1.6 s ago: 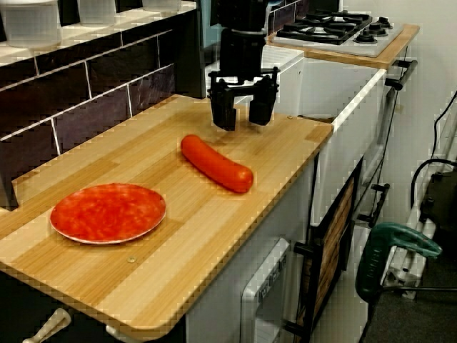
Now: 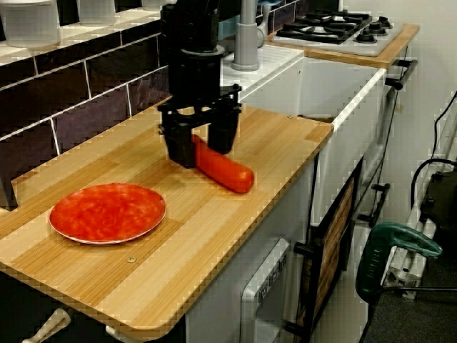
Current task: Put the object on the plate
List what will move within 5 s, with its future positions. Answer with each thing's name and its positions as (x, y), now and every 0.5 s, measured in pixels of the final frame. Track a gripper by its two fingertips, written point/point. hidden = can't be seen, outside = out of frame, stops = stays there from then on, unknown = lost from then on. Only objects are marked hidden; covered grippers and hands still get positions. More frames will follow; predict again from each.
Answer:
red toy sausage: (216, 165) (216, 165) (218, 161) (221, 156) (224, 151) (202, 154) (163, 164) (124, 174) (124, 208) (119, 213) (118, 215)
black robot gripper: (184, 165)/(219, 152) (191, 153)/(229, 137) (195, 152)/(230, 137) (197, 154)/(229, 140) (199, 156)/(227, 143) (174, 163)/(201, 149) (130, 174)/(159, 157) (86, 185)/(117, 166) (86, 219)/(117, 199) (86, 229)/(125, 201) (85, 232)/(125, 202)

